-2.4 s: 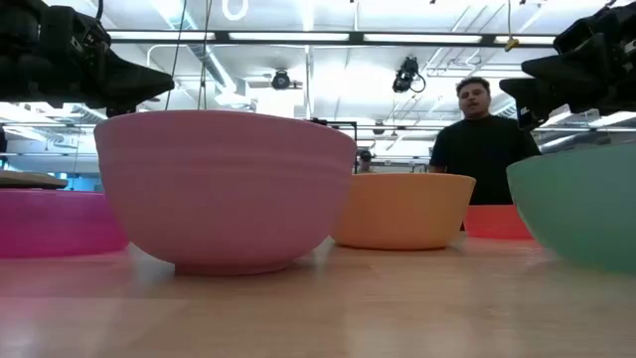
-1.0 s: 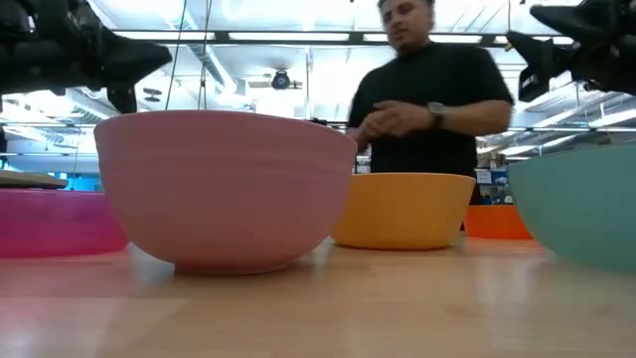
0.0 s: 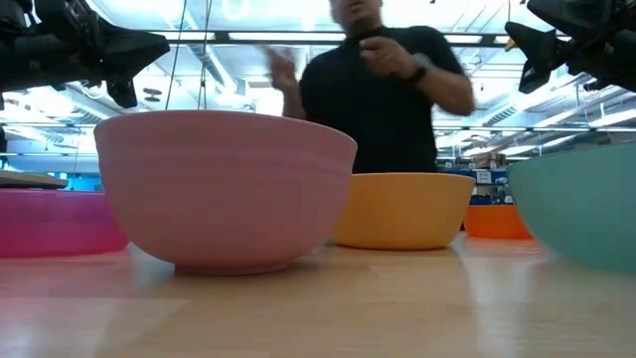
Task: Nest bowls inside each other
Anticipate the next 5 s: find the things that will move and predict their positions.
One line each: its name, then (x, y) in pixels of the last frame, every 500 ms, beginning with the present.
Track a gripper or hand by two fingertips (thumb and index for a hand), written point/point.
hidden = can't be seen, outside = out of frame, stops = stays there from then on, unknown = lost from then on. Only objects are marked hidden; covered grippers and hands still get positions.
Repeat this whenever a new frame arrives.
hand on the left: (288, 52)/(262, 48) (347, 28)/(308, 20) (376, 68)/(358, 48) (460, 57)/(447, 48) outside outside outside outside outside outside outside
hand on the right: (362, 43)/(363, 56) (454, 58)/(434, 50) (450, 74)/(444, 82) outside outside outside outside outside (610, 117)/(604, 133) (558, 123)/(548, 137) (503, 128)/(491, 140)
robot's left gripper: (168, 46)/(166, 41) (168, 46)/(166, 41) (167, 40)/(164, 34) (162, 25)/(159, 18) (176, 83)/(175, 79) (185, 96)/(184, 94) (140, 135)/(136, 135) (134, 143)/(129, 143) (140, 138)/(136, 137) (135, 159)/(131, 159) (135, 186)/(131, 188)
robot's right gripper: (525, 9)/(506, 28) (521, 18)/(502, 38) (516, 9)/(500, 31) (501, 33)/(490, 52) (477, 85)/(472, 101) (447, 90)/(446, 103) (448, 63)/(454, 70) (565, 60)/(564, 72) outside/(633, 80) (540, 60)/(540, 59) (507, 17)/(512, 21)

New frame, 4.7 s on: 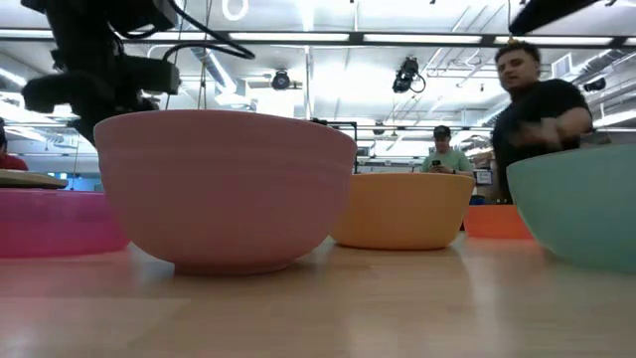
light blue bowl: hidden hidden hidden hidden (363, 23) (522, 45) (555, 84) (615, 165) (624, 177) stops
mint green bowl: (606, 206) (606, 206) (606, 206) (606, 206) (606, 206) (606, 206) (606, 206) (620, 205) stops
hand on the right: (523, 126)/(511, 140) (490, 129)/(478, 140) (438, 147)/(435, 159) (423, 163)/(427, 176) outside outside outside outside outside outside outside
robot's left gripper: (135, 176)/(130, 177) (134, 193)/(130, 195) (147, 200)/(147, 200) (191, 144)/(191, 144) outside outside outside outside outside outside (160, 18)/(157, 4)
robot's right gripper: (512, 30)/(516, 32) (506, 15)/(510, 19) (505, 14)/(509, 18) (507, 16)/(513, 20) outside outside outside outside outside (431, 129)/(439, 131) (415, 173)/(424, 174)

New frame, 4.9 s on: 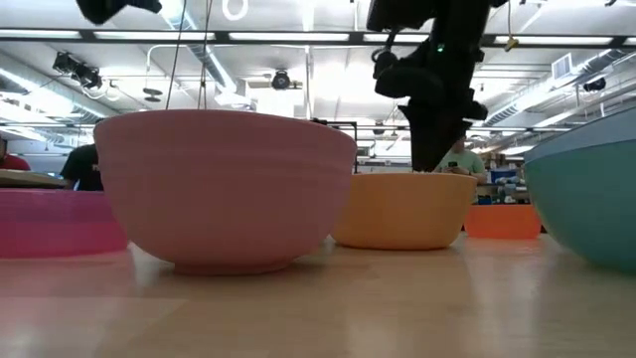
light orange bowl: (399, 211) (405, 180) (401, 209) (421, 175) (550, 29) (606, 101) (626, 154) hidden hidden hidden hidden
light pink bowl: (226, 189) (226, 189) (226, 189) (226, 189) (226, 189) (226, 189) (226, 189) (225, 187) (223, 184) (218, 186) (213, 188)
robot's left gripper: (160, 8)/outside (162, 38)/(159, 24) (160, 35)/(156, 21) (161, 35)/(158, 21) (164, 36)/(161, 22) (193, 43)/(191, 31) (186, 60)/(183, 42) (190, 119)/(190, 103) (197, 171)/(199, 166) (207, 126)/(209, 120) (180, 174)/(183, 170)
robot's right gripper: (416, 170)/(425, 171) (421, 207)/(429, 206) (416, 213)/(424, 212) (413, 190)/(414, 190) (588, 33)/(588, 33) outside (634, 20)/outside outside/(570, 21) outside/(562, 16) outside/(561, 14) (569, 20)/(562, 35)

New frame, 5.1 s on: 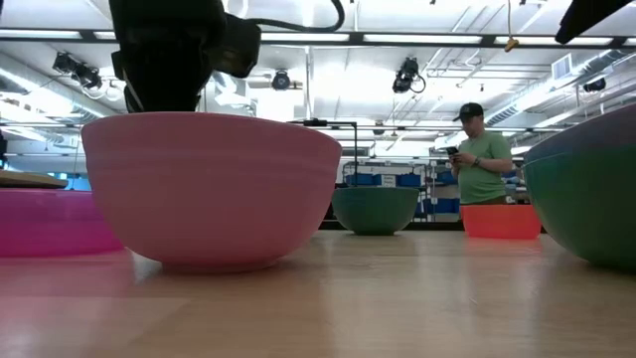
light pink bowl: (212, 189) (212, 189) (260, 80) (459, 5) (576, 62) (591, 92) (624, 104) stops
grey-blue bowl: hidden hidden (276, 207) (276, 207) (276, 207) (276, 207) (276, 207) (276, 207) (276, 207) (276, 207) (317, 154)
robot's left gripper: (183, 175)/(185, 171) (187, 204)/(190, 204) (262, 138)/(262, 138) (444, 18)/(444, 18) (504, 81)/(504, 81) (520, 80)/(531, 70) (527, 75)/(540, 61) (307, 103)/(310, 102) (243, 156)/(235, 157) (253, 172)/(246, 173) (260, 190)/(253, 191)
robot's right gripper: (569, 24)/(562, 38) (567, 25)/(561, 38) (573, 43)/(572, 49) outside outside outside outside outside outside stops

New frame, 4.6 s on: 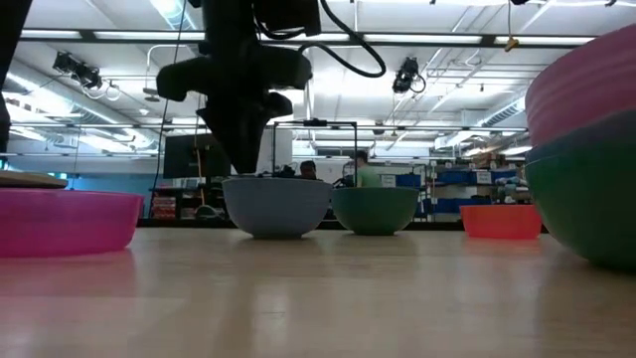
light pink bowl: (622, 104) (622, 104) (622, 104) (622, 104) (623, 115) (626, 159) stops
grey-blue bowl: (276, 207) (328, 141) (379, 75) (442, 20) (533, 22) (557, 66) (534, 66) (614, 76) (615, 89) (616, 102) (616, 109)
robot's left gripper: (251, 172)/(243, 173) (263, 199)/(256, 201) (284, 196)/(284, 196) outside outside outside outside outside outside (578, 29)/outside outside
robot's right gripper: outside outside/(514, 1) outside/(515, 2) outside/(525, 5) outside outside outside outside outside outside (525, 44)/(533, 49)

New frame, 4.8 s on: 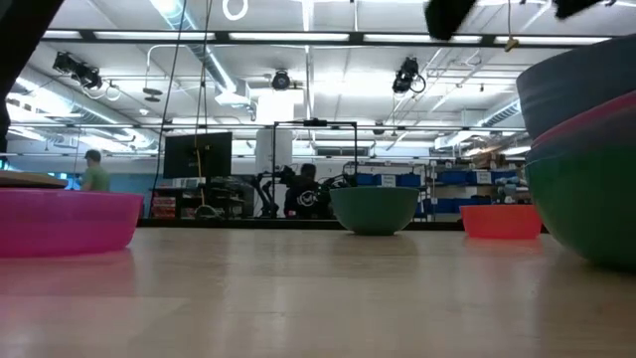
beige bowl: hidden hidden hidden hidden hidden (566, 204) (545, 130) (560, 45) (616, 97) (615, 86) (614, 78)
robot's left gripper: outside outside outside outside outside outside outside outside outside outside (211, 74)/(207, 80)
robot's right gripper: (558, 2)/(560, 14) (538, 102)/(546, 101) (584, 159)/(592, 154) (617, 199)/(625, 187) (629, 216)/(634, 208) (612, 185)/(613, 185) (556, 112)/(556, 112) (564, 39)/(564, 39) outside outside/(618, 10) outside

